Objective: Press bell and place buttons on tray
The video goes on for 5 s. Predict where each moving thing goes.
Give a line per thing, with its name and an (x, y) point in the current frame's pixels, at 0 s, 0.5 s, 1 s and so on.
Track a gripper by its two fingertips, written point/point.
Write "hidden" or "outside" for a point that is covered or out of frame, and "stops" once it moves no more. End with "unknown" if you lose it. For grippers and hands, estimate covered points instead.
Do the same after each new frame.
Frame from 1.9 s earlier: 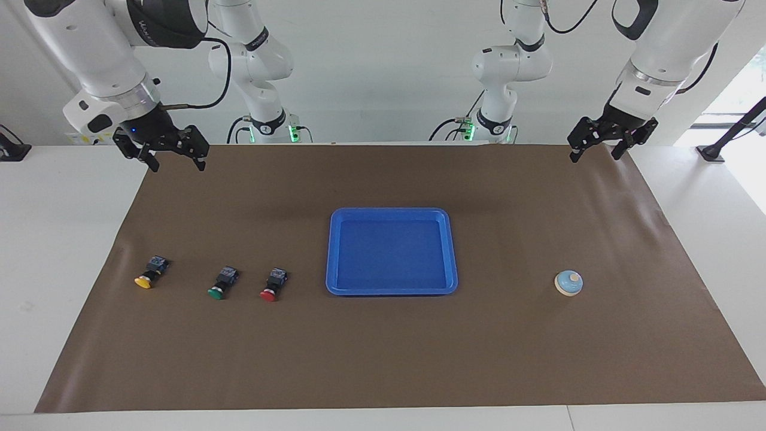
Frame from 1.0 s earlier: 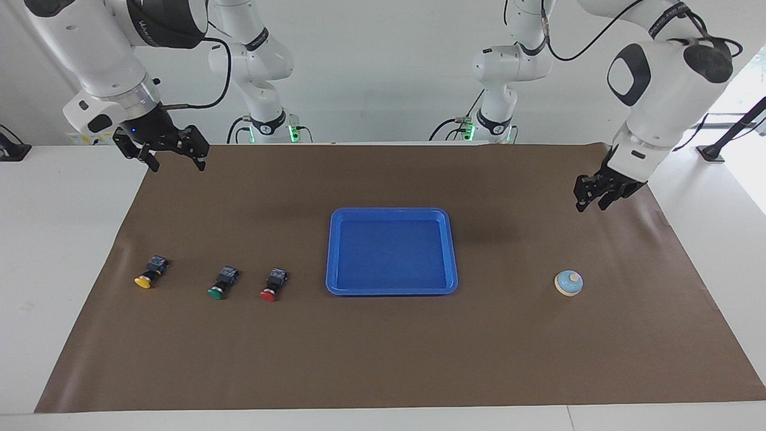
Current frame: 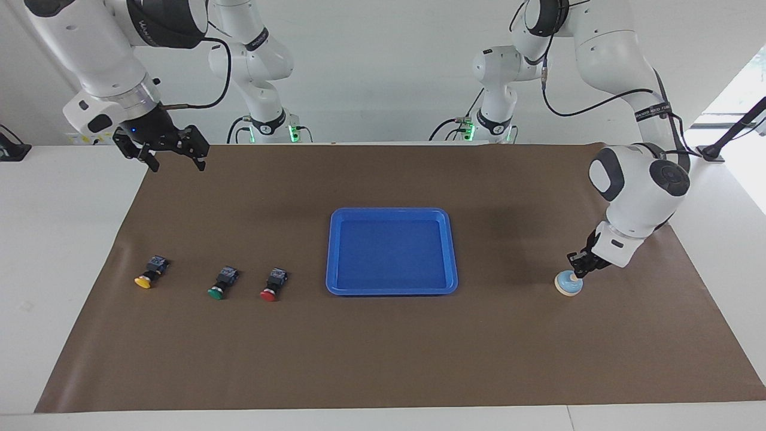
robot's left gripper: (583, 277)/(583, 277) (580, 279)/(580, 279) (586, 266)/(591, 266) (598, 199)/(630, 195) (594, 157)/(632, 153) (587, 156)/(625, 152) (588, 148)/(627, 144) (589, 155)/(627, 152) (601, 167)/(640, 163) (598, 170)/(637, 166) (601, 163)/(640, 159)
robot's right gripper: (157, 167)/(200, 167) (157, 167)/(200, 167) (157, 167)/(200, 167) (157, 167)/(200, 167) (158, 165)/(201, 164) (158, 164)/(201, 164) (158, 164)/(201, 163) (160, 169)/(202, 171) (202, 210)/(239, 214) (230, 253)/(265, 258) (249, 276)/(283, 280)

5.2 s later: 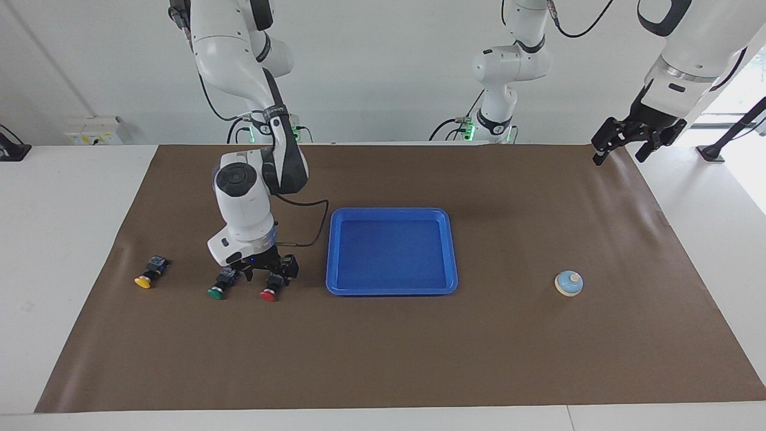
red push button: (274, 284) (274, 284) (273, 284) (273, 284) (306, 260) (351, 249) (360, 252) stops
robot's left gripper: (602, 161)/(641, 157) (615, 121)/(657, 117) (613, 113)/(655, 109) stops
robot's right gripper: (251, 278)/(285, 283) (255, 287)/(288, 291) (263, 290)/(281, 292) (266, 291)/(278, 292) (286, 265)/(299, 267) (351, 251)/(363, 252) (353, 260)/(364, 262) (353, 260)/(363, 262) (340, 255)/(370, 263) (268, 255)/(301, 268) (204, 265)/(238, 274)

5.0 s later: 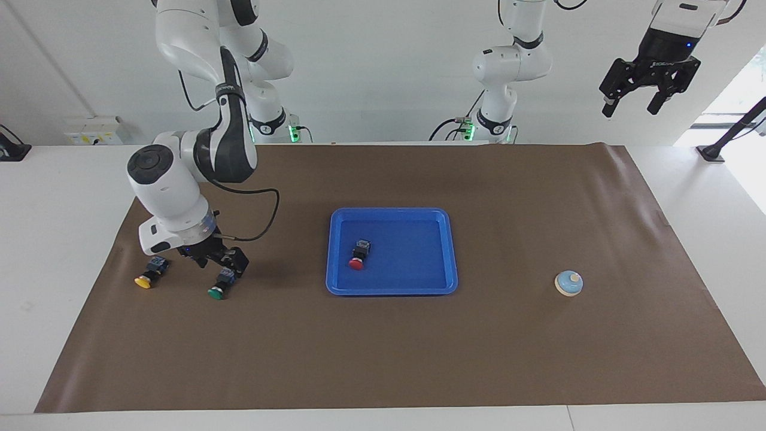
green push button: (223, 283) (223, 283) (222, 283) (222, 283) (249, 277) (315, 262) (362, 255) (392, 252) stops
robot's right gripper: (203, 266)/(237, 275) (211, 276)/(242, 285) (211, 277)/(241, 285) (222, 280)/(235, 284) (231, 273)/(247, 275) (329, 251)/(345, 254) (384, 244)/(398, 247) (385, 249)/(399, 251) (384, 252)/(401, 254) (364, 243)/(396, 251) (259, 251)/(295, 261)

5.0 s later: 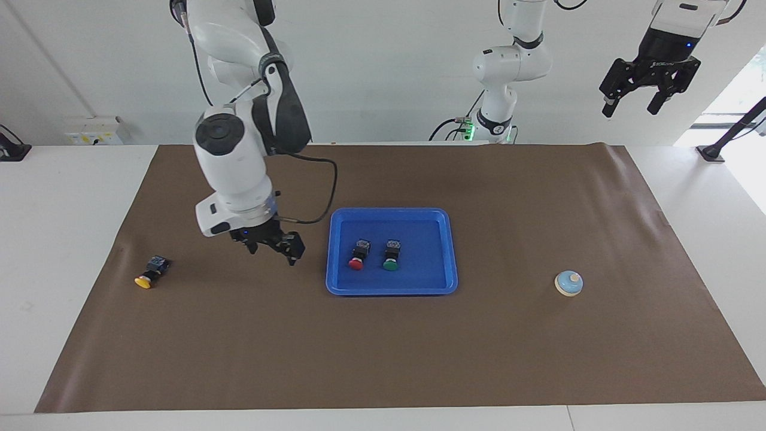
yellow push button: (151, 272) (151, 272) (151, 272) (151, 272) (152, 272) (162, 271) (225, 262) (348, 242) (407, 233) (419, 235) (420, 238)
robot's right gripper: (253, 251)/(289, 262) (151, 259)/(189, 268) (122, 269)/(155, 278) (137, 273)/(168, 281) (146, 277)/(162, 281) (151, 277)/(166, 280) (216, 269)/(232, 273) (344, 245)/(360, 249) (404, 236)/(418, 239) (414, 239)/(428, 242) (413, 242)/(428, 246)

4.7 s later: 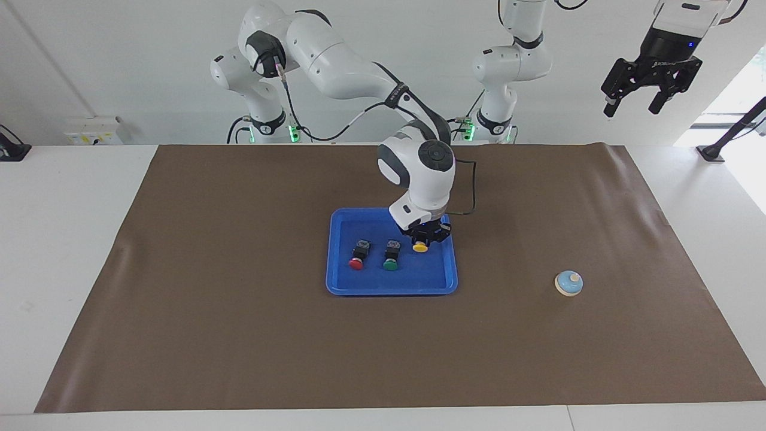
robot's left gripper: (613, 112)/(655, 108) (613, 112)/(655, 108) (607, 108)/(647, 105) (599, 133)/(628, 130) (602, 220)/(602, 220) (585, 269)/(586, 269) (584, 272)/(585, 272) (583, 274)/(583, 274) (578, 277)/(578, 277) (578, 273)/(579, 273) (595, 225)/(615, 222)
robot's right gripper: (414, 242)/(428, 245) (410, 239)/(434, 245) (386, 240)/(418, 251) (309, 246)/(343, 259) (237, 236)/(276, 244) (170, 217)/(213, 219) (149, 176)/(194, 176) (147, 164)/(190, 164) stops

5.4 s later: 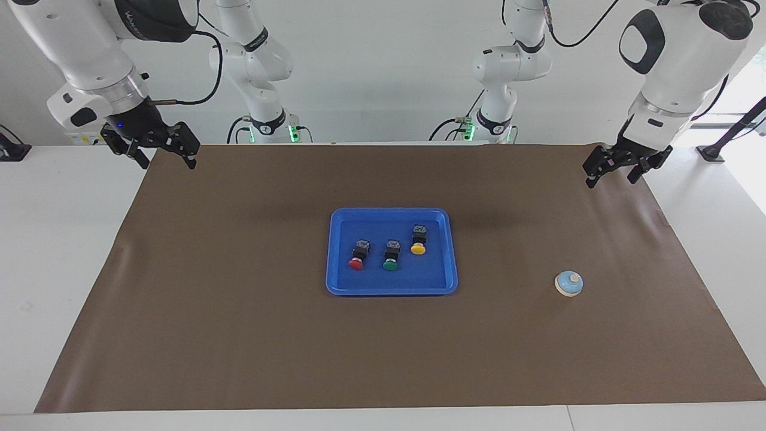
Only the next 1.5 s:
robot's left gripper: (595, 183)/(634, 178) (592, 167)/(631, 162) (587, 167)/(625, 163) (583, 166)/(621, 164)

